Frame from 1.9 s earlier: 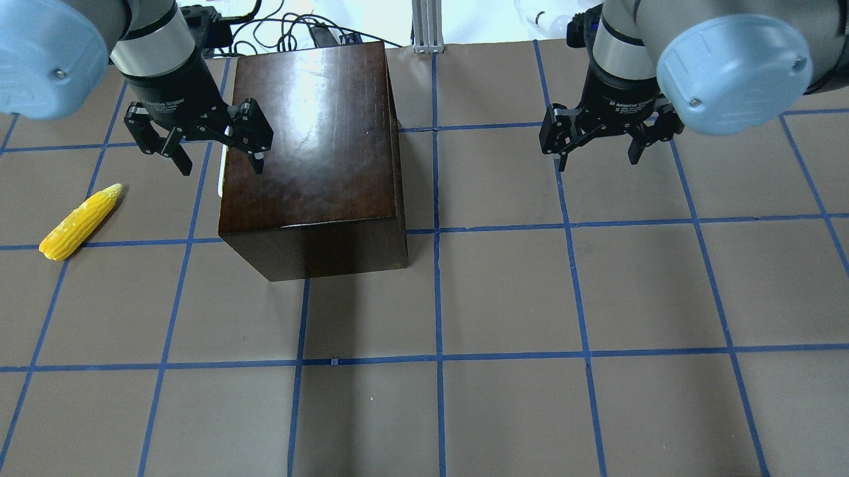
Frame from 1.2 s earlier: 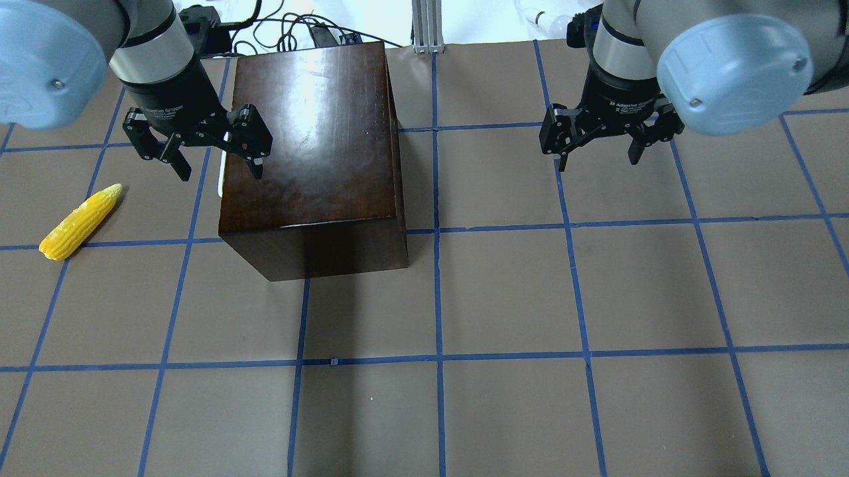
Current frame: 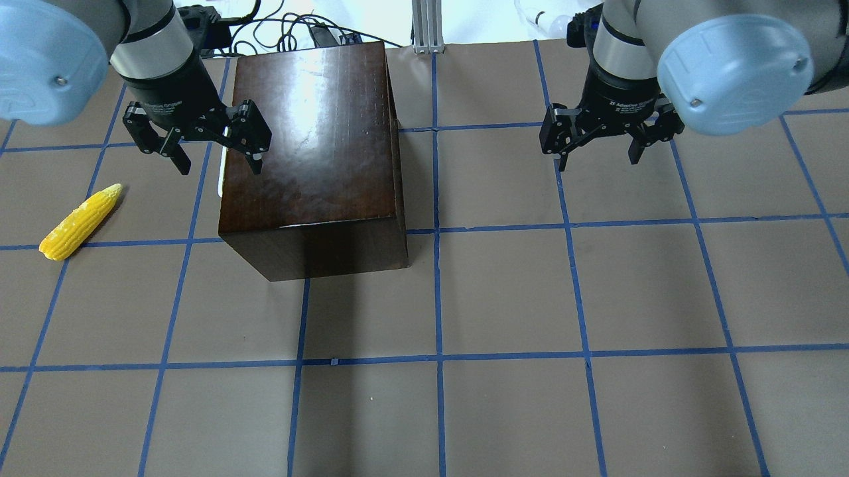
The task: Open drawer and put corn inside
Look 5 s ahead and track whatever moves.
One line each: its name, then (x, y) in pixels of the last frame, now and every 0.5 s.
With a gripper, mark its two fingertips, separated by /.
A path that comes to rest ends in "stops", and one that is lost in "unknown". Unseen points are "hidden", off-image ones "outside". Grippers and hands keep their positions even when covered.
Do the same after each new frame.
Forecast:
robot's left gripper: (192, 170)/(257, 169) (193, 164)/(258, 162) (197, 160)/(261, 157) (201, 156)/(264, 150) (125, 144)/(190, 134) (80, 132)/(142, 123) (99, 140)/(152, 126) (135, 138)/(181, 124) (158, 140)/(199, 129) (175, 149)/(213, 140) (189, 160)/(225, 149)

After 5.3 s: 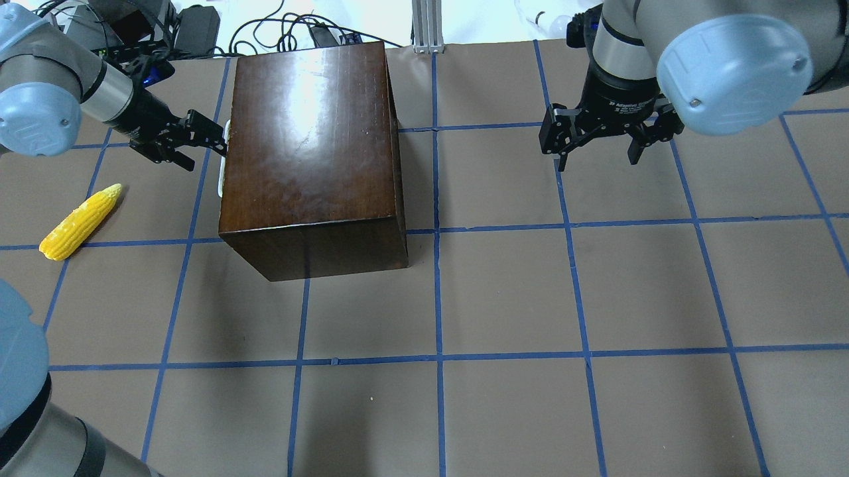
wooden drawer with white handle: (299, 164) (299, 164) (299, 164) (298, 164) (295, 164) (291, 164) (286, 165) (278, 166) (275, 166) (271, 166) (260, 166)
robot's left gripper: (195, 166)/(231, 155) (200, 174)/(235, 163) (203, 181)/(238, 169) (202, 181)/(237, 169) (196, 177)/(231, 167) (194, 176)/(228, 166) (185, 177)/(219, 167) (180, 176)/(213, 167) (175, 171)/(209, 164) (168, 172)/(201, 165) (160, 169)/(193, 163)

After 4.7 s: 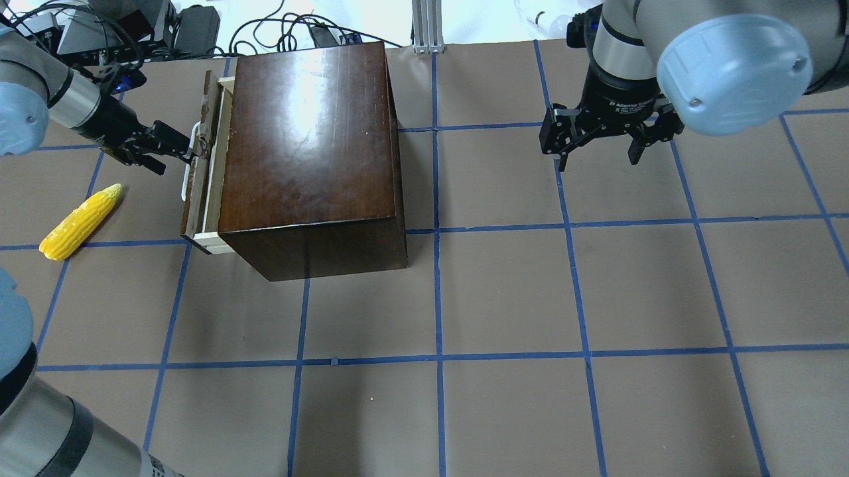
wooden drawer with white handle: (265, 166) (256, 167) (250, 167) (242, 167) stops
robot's left gripper: (166, 171)/(199, 164) (155, 170)/(187, 164) (150, 169)/(182, 163) (140, 171)/(172, 166) (128, 167)/(160, 164) (113, 168)/(145, 167) (71, 180)/(103, 185) (37, 193)/(66, 209) (46, 211)/(73, 231) (62, 225)/(86, 243) (68, 227)/(80, 236)

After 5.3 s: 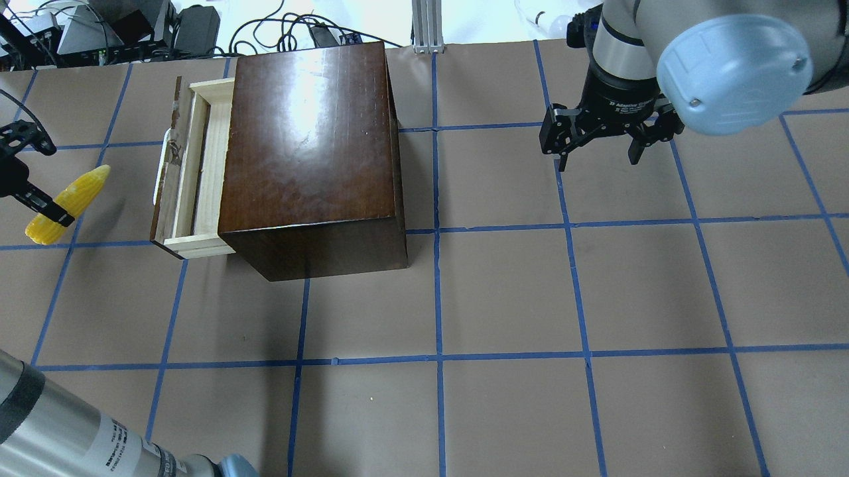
yellow corn cob: (66, 205) (53, 156) (60, 120) (96, 102) (154, 116) (182, 134) (196, 142) (201, 149) (204, 155) stops
robot's left gripper: (57, 214)/(70, 223) (43, 166)/(59, 174) (51, 126)/(64, 129) (89, 113)/(104, 114) (152, 125)/(167, 125) (177, 144)/(191, 143) (193, 155)/(206, 153) (204, 158)/(215, 156) (188, 155)/(221, 149) (170, 147)/(216, 141) (156, 135)/(206, 131)

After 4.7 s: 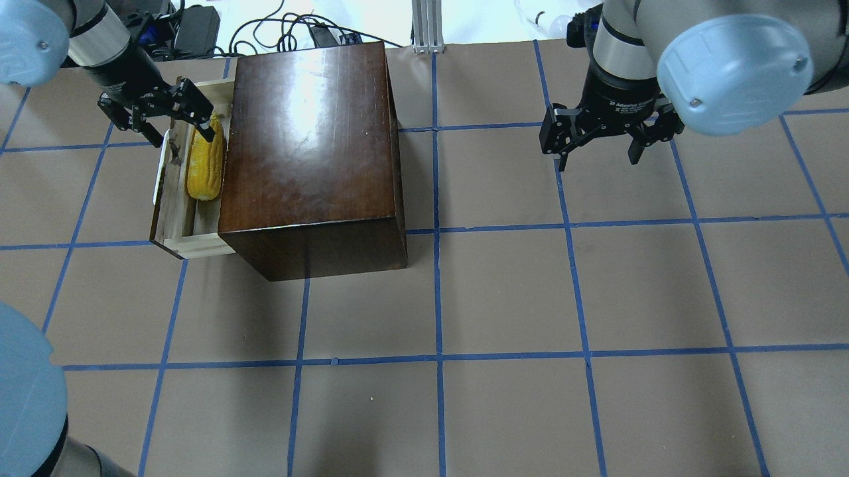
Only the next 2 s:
robot's left gripper: (164, 144)/(211, 139) (167, 129)/(219, 126) (216, 129)/(273, 128) (235, 148)/(294, 148) (230, 157)/(291, 157)

